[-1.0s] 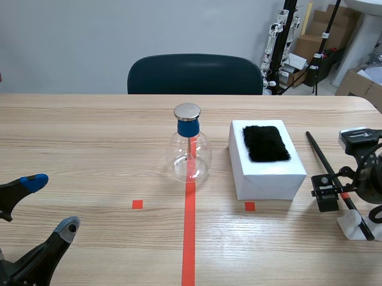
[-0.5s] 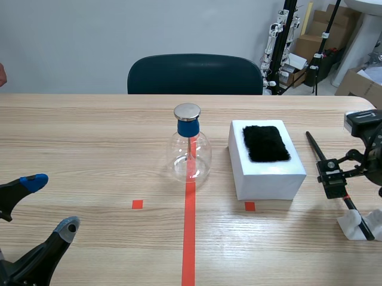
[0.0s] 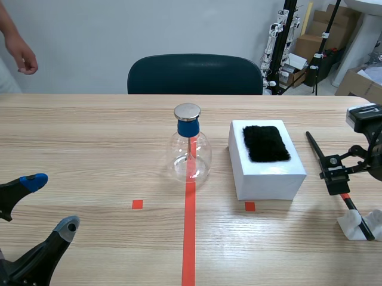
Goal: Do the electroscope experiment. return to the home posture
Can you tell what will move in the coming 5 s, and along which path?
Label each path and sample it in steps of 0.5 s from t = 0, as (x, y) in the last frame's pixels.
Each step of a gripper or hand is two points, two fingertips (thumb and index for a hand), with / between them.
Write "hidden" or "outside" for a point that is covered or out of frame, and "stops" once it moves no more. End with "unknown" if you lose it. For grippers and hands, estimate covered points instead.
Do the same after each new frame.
human hand: (22, 70)/(27, 73) (49, 73)/(54, 76) (58, 76)/(63, 79) (41, 79)/(45, 81) (10, 80)/(12, 81) outside outside outside outside outside outside
robot's left gripper: (48, 181)/(74, 217) (48, 160)/(79, 196) (89, 154)/(130, 200) (115, 171)/(161, 229) (102, 179)/(142, 237) (99, 182)/(136, 243) stops
robot's right gripper: (335, 179)/outside (337, 162)/outside (336, 148)/outside (308, 188)/(365, 144) (325, 213)/outside (339, 236)/outside (325, 260)/outside (317, 266)/(375, 191) (317, 266)/(375, 191) (316, 264)/(374, 190) (316, 263)/(374, 189)

